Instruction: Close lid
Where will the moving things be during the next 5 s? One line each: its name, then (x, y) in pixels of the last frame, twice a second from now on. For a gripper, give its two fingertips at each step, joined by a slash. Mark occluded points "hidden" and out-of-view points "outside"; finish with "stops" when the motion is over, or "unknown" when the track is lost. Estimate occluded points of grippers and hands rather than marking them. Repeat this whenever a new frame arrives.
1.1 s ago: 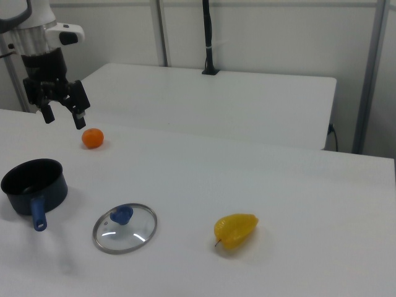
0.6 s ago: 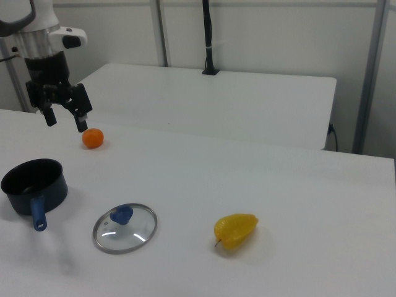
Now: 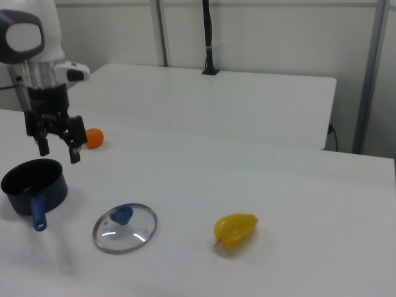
glass lid with blue knob: (125, 228) (125, 228) (125, 228) (125, 228) (125, 228) (126, 228) (129, 215) (132, 203) (133, 190) (89, 173) (45, 157)
black robot gripper: (45, 155)/(75, 162) (69, 179)/(99, 186) (93, 202)/(123, 209) (103, 212)/(132, 219) (110, 218)/(136, 225) (115, 216)/(136, 221) (117, 203)/(137, 209) (120, 191)/(139, 196) (121, 178)/(138, 184) (77, 162)/(93, 167) (32, 146)/(48, 151)

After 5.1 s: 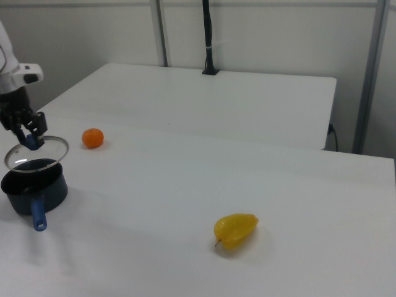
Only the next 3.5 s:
glass lid with blue knob: (37, 153) (34, 163) (32, 172) (32, 175) stops
black robot gripper: (24, 142)/(40, 147) (21, 152)/(37, 156) (19, 161)/(35, 165) (17, 164)/(36, 168) (13, 163)/(39, 168) (34, 154)/(62, 158) (59, 142)/(89, 147) (72, 136)/(103, 142)

